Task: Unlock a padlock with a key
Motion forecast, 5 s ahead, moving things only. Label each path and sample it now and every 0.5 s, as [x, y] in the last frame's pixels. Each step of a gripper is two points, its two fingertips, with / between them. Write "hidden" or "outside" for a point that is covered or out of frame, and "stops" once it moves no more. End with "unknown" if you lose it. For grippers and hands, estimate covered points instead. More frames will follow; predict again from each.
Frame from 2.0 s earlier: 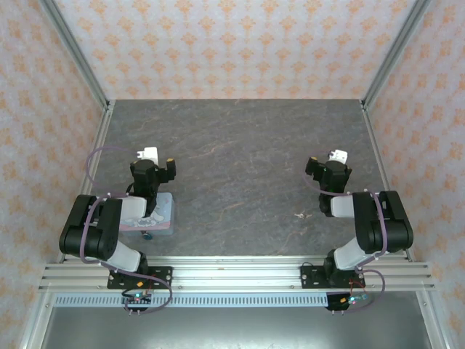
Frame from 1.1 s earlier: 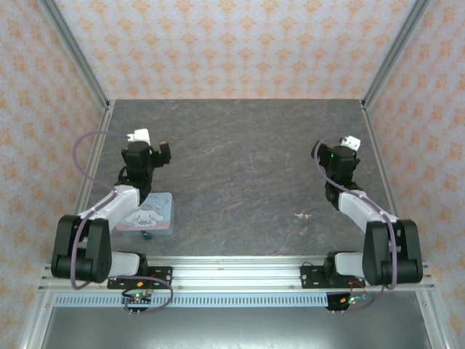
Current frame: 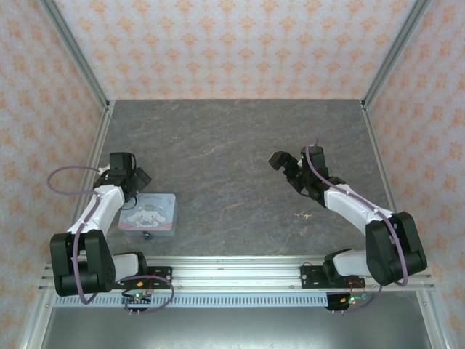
light blue cartoon tin box: [147, 214] [181, 228] [181, 228] [181, 228] [171, 216] [186, 204] [221, 196] [232, 194] [232, 194] [234, 193] [237, 189]
small teal padlock: [147, 236] [169, 246] [169, 246] [169, 246] [166, 236] [191, 223] [226, 215] [235, 214] [238, 213] [238, 213] [239, 209]
robot's left gripper: [122, 198]/[143, 181] [166, 196]/[188, 184] [158, 175]/[181, 162] [151, 184]/[175, 172] [150, 193]/[174, 181] [160, 195]/[182, 183] [195, 185]/[217, 175] [204, 174]/[225, 164] [198, 185]/[220, 175] [205, 190]/[227, 181] [212, 184]/[233, 174]
robot's right gripper: [267, 162]/[285, 172] [231, 189]/[251, 192] [220, 233]/[238, 229] [196, 241]/[207, 238] [188, 211]/[195, 211] [196, 184]/[203, 186] [228, 172]/[237, 176] [251, 153]/[270, 163] [266, 168]/[279, 177] [250, 181]/[261, 187] [251, 178]/[256, 181]

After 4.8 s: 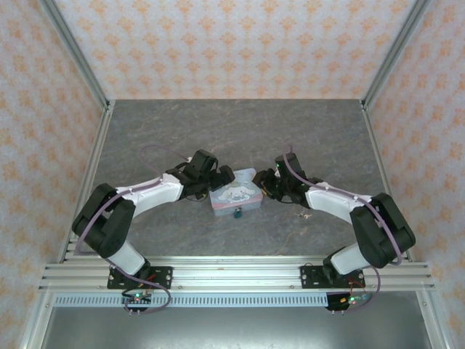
light blue cartoon tin box: [235, 192] [239, 184] stops
small teal padlock: [238, 213] [242, 203] stops
small silver keys on a ring: [303, 215] [303, 215] [303, 215] [303, 215] [303, 215] [292, 220] [286, 224] [286, 224] [285, 224] [282, 216] [278, 207]
robot's left gripper: [210, 189]/[232, 180] [215, 179]/[236, 170] [202, 170]/[222, 159] [207, 186]/[229, 177] [215, 189]/[237, 181] [216, 187]/[238, 179] [216, 186]/[239, 178] [208, 182]/[231, 173] [201, 176]/[223, 166] [203, 179]/[224, 168] [203, 179]/[224, 169]
robot's right gripper: [249, 182]/[255, 186] [251, 173]/[260, 179] [268, 170]/[281, 178] [288, 196]/[303, 202] [291, 206]/[302, 212] [274, 209]/[284, 215] [266, 204]/[277, 210] [280, 214]/[290, 221] [280, 220]/[289, 227] [282, 223]/[286, 225] [277, 217]/[277, 217]

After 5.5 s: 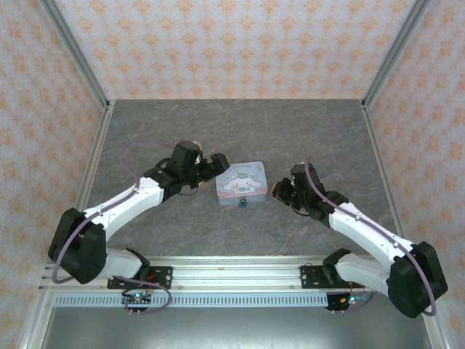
small silver keys on a ring: [274, 198] [254, 188] [251, 189] [247, 187] [243, 176] [243, 173] [243, 172] [243, 171] [243, 171] [243, 169] [243, 165]
robot's left gripper: [206, 176]/[227, 166] [213, 176]/[232, 164] [217, 179]/[236, 168] [233, 171]/[241, 163] [239, 166]/[244, 160] [242, 162]/[245, 157] [244, 165]/[247, 160] [246, 165]/[247, 164] [246, 167]/[246, 167] [245, 163]/[245, 163] [245, 158]/[245, 158]
robot's right gripper: [270, 190]/[270, 190] [253, 184]/[253, 184] [252, 198]/[252, 198] [246, 184]/[246, 184] [243, 173]/[243, 173] [243, 171]/[243, 171] [242, 170]/[242, 170] [243, 169]/[243, 169] [245, 165]/[250, 167] [261, 161]/[267, 165] [245, 169]/[251, 172]

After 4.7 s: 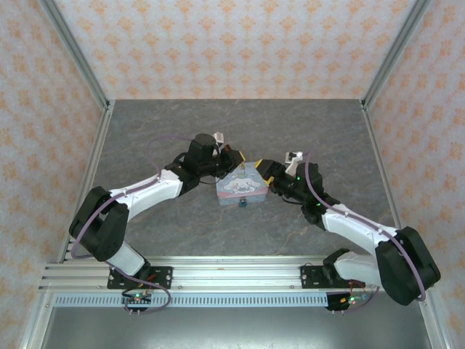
small silver keys on a ring: [243, 167] [243, 163] [243, 156] [242, 157] [241, 162] [240, 167] [243, 167] stops
robot's left gripper: [245, 160]/[245, 160] [244, 158]/[244, 158] [242, 149]/[242, 149] [242, 153]/[242, 153] [241, 162]/[241, 162] [242, 163]/[242, 163] [242, 162]/[242, 162] [231, 156]/[245, 146] [236, 164]/[247, 154] [239, 163]/[246, 156] [244, 164]/[248, 160]
robot's right gripper: [251, 168]/[257, 172] [243, 168]/[249, 171] [247, 155]/[250, 166] [247, 159]/[253, 160] [240, 170]/[245, 169] [237, 168]/[241, 168] [237, 166]/[237, 166] [245, 165]/[245, 165] [241, 166]/[241, 166] stops

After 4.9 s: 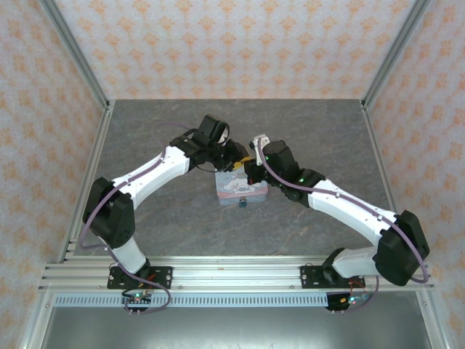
small silver keys on a ring: [243, 165] [245, 164] [246, 162] [245, 150] [246, 142] [249, 138] [249, 140] stops
robot's left gripper: [243, 164]/[248, 160] [246, 163]/[247, 161] [248, 163]/[248, 163] [244, 147]/[244, 147] [246, 132]/[246, 132] [247, 129]/[247, 129] [250, 134]/[250, 134] stops
robot's right gripper: [241, 163]/[241, 163] [242, 164]/[242, 164] [242, 166]/[249, 161] [255, 151]/[266, 152] [249, 141]/[252, 148] [250, 137]/[252, 142] [247, 140]/[249, 142] stops

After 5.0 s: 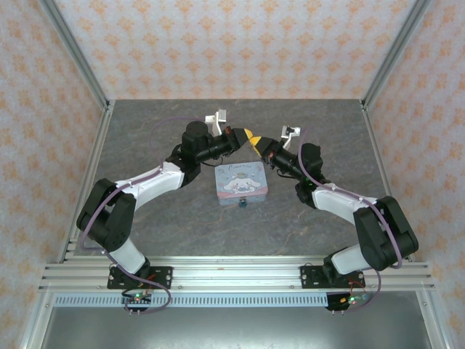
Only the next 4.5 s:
small silver keys on a ring: [252, 142] [252, 144] [252, 144] [252, 144] [252, 144] [250, 156] [247, 176] [244, 197] [244, 194] [244, 186]
robot's left gripper: [253, 135]/[253, 135] [253, 136]/[253, 136] [252, 137]/[252, 137] [253, 137]/[253, 137] [253, 137]/[253, 137] [253, 137]/[253, 137] [234, 141]/[245, 133] [224, 196]/[240, 191] [229, 207]/[247, 202] [227, 195]/[244, 188]
robot's right gripper: [249, 143]/[249, 143] [250, 144]/[250, 144] [251, 143]/[252, 144] [251, 144]/[252, 144] [251, 144]/[251, 144] [251, 144]/[251, 144] [254, 151]/[254, 151] [258, 168]/[258, 168] [254, 176]/[254, 176] [250, 171]/[250, 171]

